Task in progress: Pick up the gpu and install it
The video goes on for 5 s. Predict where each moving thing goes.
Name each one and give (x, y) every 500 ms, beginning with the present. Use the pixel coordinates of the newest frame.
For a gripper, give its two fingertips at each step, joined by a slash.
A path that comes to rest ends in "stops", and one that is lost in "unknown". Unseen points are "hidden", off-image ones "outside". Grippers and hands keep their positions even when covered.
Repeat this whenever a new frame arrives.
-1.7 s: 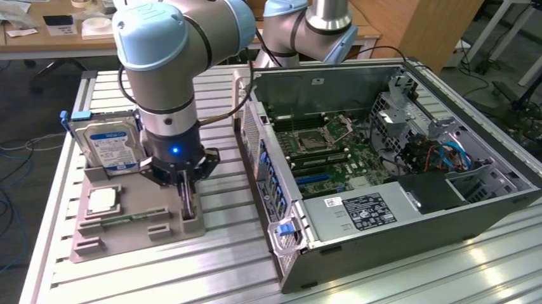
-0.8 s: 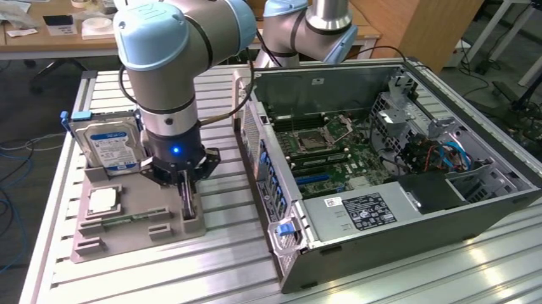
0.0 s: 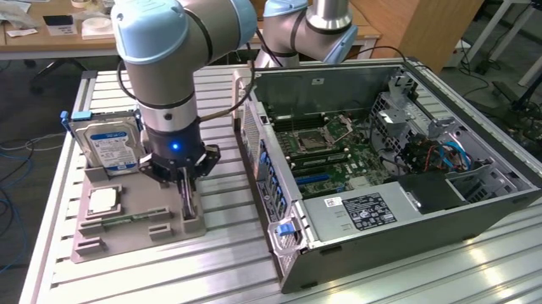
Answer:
graphics card: (184, 176) (182, 170) (181, 163) (180, 158) (179, 157) (179, 157) (178, 155) (178, 152) (177, 148) (176, 144) (175, 137)
gripper: (192, 188)/(182, 189) (191, 182)/(181, 184) (190, 176)/(180, 178) (189, 171)/(178, 173) (187, 171)/(177, 173) (187, 171)/(176, 173) (187, 171)/(176, 172) (187, 168)/(176, 170) (186, 164)/(175, 166) (185, 158)/(174, 160) (184, 153)/(172, 154)

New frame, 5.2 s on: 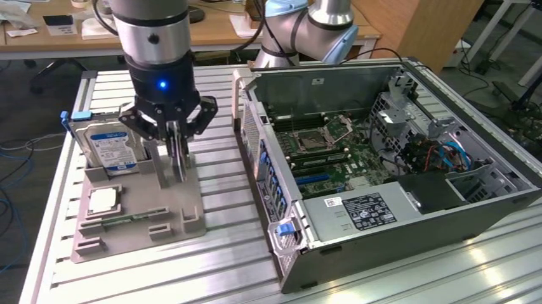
graphics card: (174, 134) (173, 126) (172, 118) (170, 111) (169, 102) (168, 92) (166, 82) (165, 78) (165, 78) (170, 78) (181, 77)
gripper: (184, 150)/(172, 151) (183, 143)/(170, 144) (182, 136)/(169, 137) (180, 128)/(167, 130) (179, 120)/(166, 121) (178, 111)/(164, 113) (176, 102)/(162, 103) (176, 101)/(161, 102) (176, 103)/(161, 104) (182, 102)/(168, 103) (192, 101)/(178, 102)

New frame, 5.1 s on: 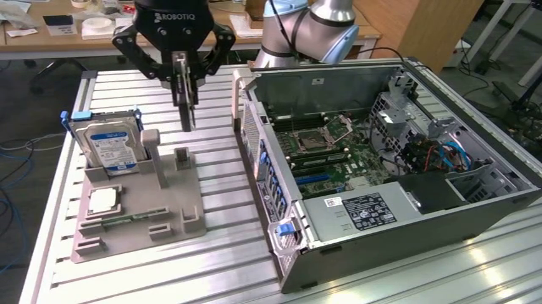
graphics card: (183, 77) (194, 76) (205, 75) (216, 73) (230, 73) (245, 72) (258, 71) (271, 70) (283, 69) (296, 69) (307, 68)
gripper: (194, 101)/(180, 102) (205, 100)/(191, 101) (213, 98)/(199, 99) (224, 97)/(211, 98) (238, 96)/(225, 97) (252, 95)/(239, 96) (265, 94)/(252, 95) (277, 93)/(265, 94) (289, 92)/(277, 93) (301, 91)/(289, 92) (310, 91)/(299, 91)

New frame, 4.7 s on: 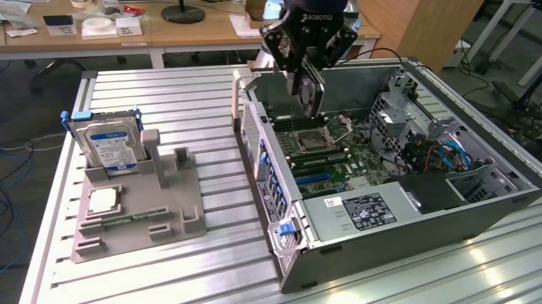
graphics card: (302, 68) (311, 68) (317, 68) (324, 67) (331, 67) (339, 66) (346, 66) (354, 66) (362, 66) (369, 66) (377, 66)
gripper: (305, 91)/(294, 92) (313, 90)/(302, 91) (320, 90)/(309, 91) (327, 89)/(317, 90) (335, 89)/(324, 89) (343, 88)/(332, 89) (350, 87)/(340, 88) (358, 87)/(348, 87) (367, 86)/(357, 87) (375, 85)/(365, 86) (383, 85)/(374, 85)

